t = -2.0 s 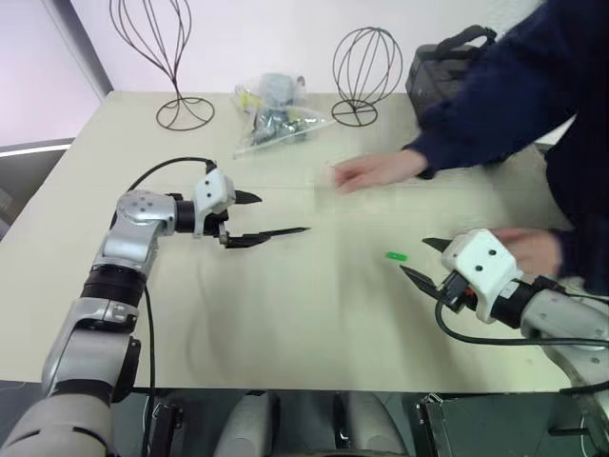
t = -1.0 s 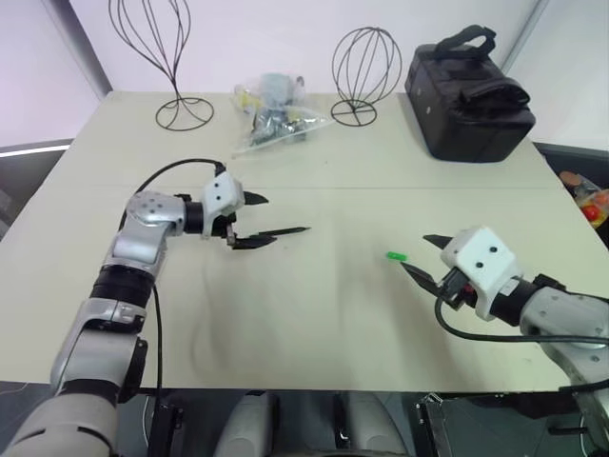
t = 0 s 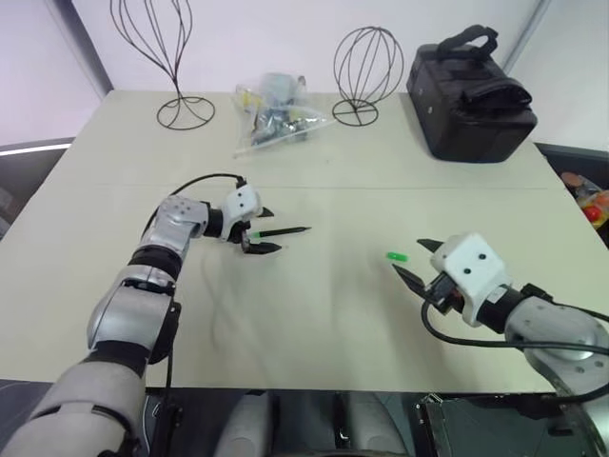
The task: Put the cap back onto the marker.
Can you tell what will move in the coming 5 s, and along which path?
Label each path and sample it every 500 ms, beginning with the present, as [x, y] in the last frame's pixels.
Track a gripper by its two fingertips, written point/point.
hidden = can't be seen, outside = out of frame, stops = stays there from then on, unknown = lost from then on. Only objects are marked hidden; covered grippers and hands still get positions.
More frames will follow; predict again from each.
black marker: [280, 231] [280, 231] [278, 231] [276, 231] [286, 225] [301, 225] [297, 230] [292, 226] [287, 223] [282, 223] [289, 221]
left gripper: [275, 215]/[283, 248] [272, 211]/[282, 243] [272, 219]/[278, 240] [272, 228]/[275, 236] [283, 223]/[284, 229] [297, 222]/[297, 228] [293, 226]/[293, 233] [288, 223]/[288, 230] [284, 220]/[284, 226] [278, 219]/[278, 227] [284, 218]/[284, 225]
right gripper: [416, 241]/[391, 264] [419, 240]/[394, 262] [419, 238]/[395, 261] [419, 237]/[394, 259] [419, 238]/[395, 263] [424, 241]/[403, 264] [420, 239]/[403, 261] [411, 243]/[396, 264] [401, 246]/[389, 268] [393, 252]/[388, 261] [395, 246]/[391, 254]

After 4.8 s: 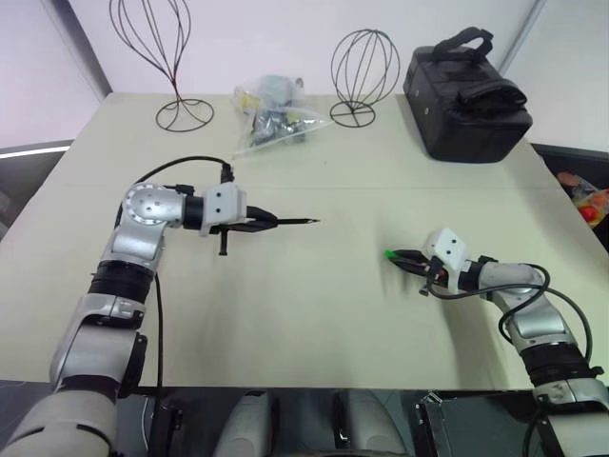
black marker: [282, 222] [299, 221] [318, 219] [324, 220] [326, 221] [326, 222] [327, 222] [331, 222] [330, 223] [326, 221] [322, 217]
green marker cap: [394, 255] [399, 242] [392, 232] [379, 230] [372, 230] [371, 230] [370, 229] [369, 229] [365, 229] [361, 226] [359, 222]
left gripper: [278, 218]/[278, 226] [294, 217]/[294, 225] [311, 214]/[311, 222] [317, 215]/[316, 222] [319, 216]/[318, 224] [320, 217]/[319, 225] [320, 217]/[319, 225] [324, 216]/[322, 224] [324, 218]/[323, 226] [323, 216]/[322, 223] [320, 212]/[319, 220]
right gripper: [393, 251]/[389, 259] [397, 238]/[394, 246] [390, 228]/[388, 236] [377, 226]/[375, 234] [370, 226]/[368, 234] [369, 225]/[367, 233] [368, 225]/[367, 233] [367, 225]/[365, 234] [363, 224]/[361, 233] [360, 221]/[357, 230] [358, 217]/[355, 226]

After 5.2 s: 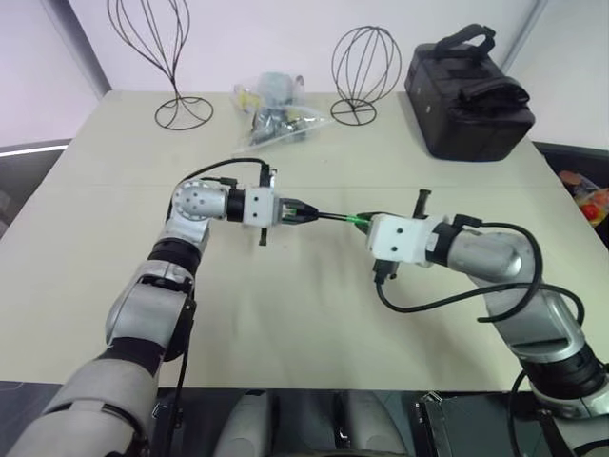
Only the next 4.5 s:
black marker: [321, 215] [317, 220] [336, 226] [332, 228] [306, 229] [301, 241] [290, 226] [257, 241] [237, 258] [237, 260]
green marker cap: [358, 220] [356, 224] [373, 232] [368, 233] [341, 231] [334, 243] [321, 220] [276, 222] [253, 238] [254, 238]
left gripper: [319, 210]/[318, 218] [317, 216]/[316, 224] [335, 222]/[334, 230] [330, 224]/[328, 231] [304, 226]/[303, 232] [297, 237]/[296, 244] [287, 224]/[288, 229] [252, 242]/[257, 246] [231, 261]/[237, 265] [216, 255]/[245, 272]
right gripper: [357, 214]/[355, 225] [353, 219]/[352, 228] [349, 219]/[346, 243] [371, 221]/[364, 250] [412, 214]/[395, 243] [409, 224]/[386, 248] [412, 238]/[390, 262] [398, 244]/[376, 268] [373, 252]/[356, 280] [368, 256]/[353, 285]

